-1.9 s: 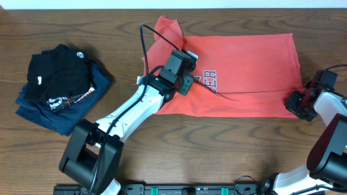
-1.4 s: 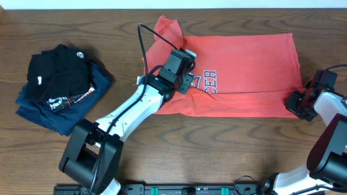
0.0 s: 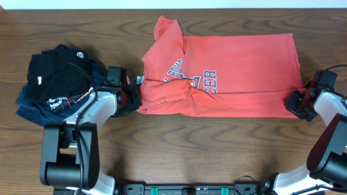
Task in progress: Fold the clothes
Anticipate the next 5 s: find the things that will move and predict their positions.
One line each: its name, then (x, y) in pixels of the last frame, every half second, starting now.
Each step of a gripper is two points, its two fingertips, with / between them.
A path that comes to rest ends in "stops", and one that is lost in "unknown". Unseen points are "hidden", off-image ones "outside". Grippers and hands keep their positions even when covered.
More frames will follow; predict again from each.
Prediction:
robot's left gripper: (136, 105)/(137, 105) (121, 111)/(124, 109) (122, 94)/(138, 90) (166, 96)/(181, 100) (175, 97)/(186, 101) (180, 99)/(181, 99) (199, 88)/(199, 88) (173, 90)/(185, 93) (153, 95)/(165, 96) (151, 103)/(163, 104) (151, 106)/(163, 106)
robot's right gripper: (290, 108)/(294, 110) (290, 108)/(294, 110) (290, 108)/(294, 110) (290, 108)/(294, 110) (290, 107)/(294, 110) (290, 107)/(294, 110) (290, 107)/(294, 110) (290, 108)/(294, 111) (304, 86)/(311, 91) (300, 96)/(307, 101) (299, 95)/(305, 100)

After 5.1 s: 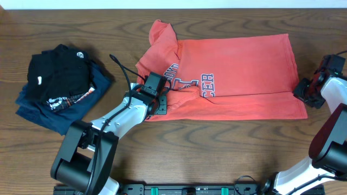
red t-shirt: (219, 77) (219, 77) (219, 76) (219, 76) (218, 79) (216, 85) (214, 91) (212, 98) (210, 101) stops
robot's left gripper: (151, 106)/(163, 106) (151, 106)/(163, 106) (151, 106)/(163, 106) (151, 106)/(163, 106) (151, 106)/(163, 106) (151, 106)/(163, 106) (145, 119)/(157, 119) (140, 137)/(153, 138) (123, 83)/(143, 79) (135, 56)/(151, 51) (143, 50)/(152, 47)
robot's right gripper: (299, 95)/(305, 99) (296, 97)/(301, 100) (298, 90)/(298, 90) (299, 75)/(302, 78) (300, 80)/(304, 85) (296, 102)/(301, 107) (295, 120)/(297, 121) (304, 135)/(307, 138) (294, 99)/(305, 107) (280, 94)/(293, 100) (280, 94)/(292, 101)

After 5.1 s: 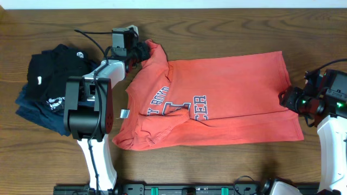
red t-shirt: (210, 101) (210, 101) (210, 101) (210, 101) (210, 101) (210, 101) (210, 103) (210, 109) (209, 116) (209, 119) (209, 121)
robot's left gripper: (147, 48)/(149, 47) (152, 34)/(152, 34) (157, 47)/(157, 47) (161, 49)/(161, 49) (160, 52)/(160, 52) (159, 52)/(160, 52) (161, 57)/(161, 57) (160, 88)/(161, 88) (157, 99)/(157, 99) (151, 106)/(151, 106) (149, 111)/(149, 111)
robot's right gripper: (280, 94)/(292, 100) (288, 72)/(300, 77) (279, 63)/(291, 68) (278, 49)/(289, 53) (270, 51)/(283, 55) (277, 52)/(279, 53) (285, 62)/(285, 62) (297, 82)/(297, 82) (304, 95)/(304, 95) (307, 103)/(307, 103) (307, 109)/(307, 109)

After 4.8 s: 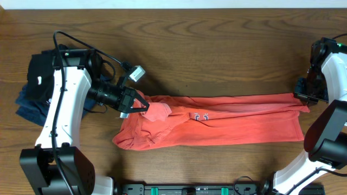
robot's left gripper: (149, 109)/(150, 109) (150, 117)/(150, 117) (150, 119)/(150, 119) (150, 119)/(151, 120) (152, 114)/(154, 115) (151, 144)/(157, 144) (154, 143)/(162, 144) (157, 142)/(157, 142) (176, 114)/(176, 115) (190, 115)/(191, 115) (195, 105)/(196, 105)
robot's right gripper: (307, 106)/(307, 106) (305, 114)/(306, 114) (302, 111)/(304, 112) (299, 101)/(302, 103) (296, 108)/(301, 110) stops

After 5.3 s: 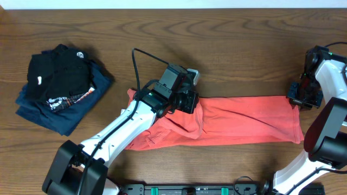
robot's left gripper: (198, 100)/(199, 100) (187, 101)/(200, 103) (157, 100)/(167, 100) (145, 100)/(153, 99) (139, 109)/(142, 108) (127, 118)/(138, 115) (135, 100)/(146, 97) (169, 116)/(178, 115) (162, 117)/(175, 117) (156, 104)/(173, 102) (154, 103)/(172, 102)
robot's right gripper: (295, 108)/(300, 110) (295, 108)/(300, 110) (294, 108)/(299, 110) (293, 109)/(299, 111) (293, 109)/(299, 111) (293, 110)/(299, 112) (293, 110)/(298, 112) (293, 110)/(298, 112) (289, 112)/(298, 115) (280, 118)/(291, 121) (297, 120)/(297, 120)

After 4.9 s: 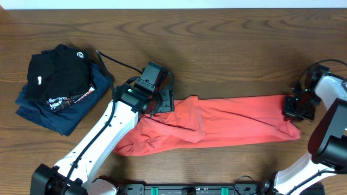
red t-shirt: (205, 123) (218, 122) (215, 123) (207, 123) (207, 123) (208, 122) (208, 122) (208, 122) (193, 119) (176, 112) (186, 108)
robot's left gripper: (155, 103)/(172, 102) (153, 104)/(170, 103) (152, 105)/(170, 104) (152, 106)/(169, 104) (152, 106)/(169, 105) (148, 109)/(170, 107) (146, 119)/(170, 117) (156, 124)/(173, 122) (146, 114)/(146, 114) (134, 84)/(135, 84) (190, 95)/(191, 96)
robot's right gripper: (288, 120)/(288, 120) (306, 111)/(306, 111) (262, 106)/(262, 106) (241, 114)/(241, 114) (229, 115)/(232, 114) (233, 107)/(234, 107) (251, 93)/(264, 94) (251, 94)/(265, 95) (252, 94)/(266, 95) (251, 94)/(266, 95) (251, 97)/(266, 98)

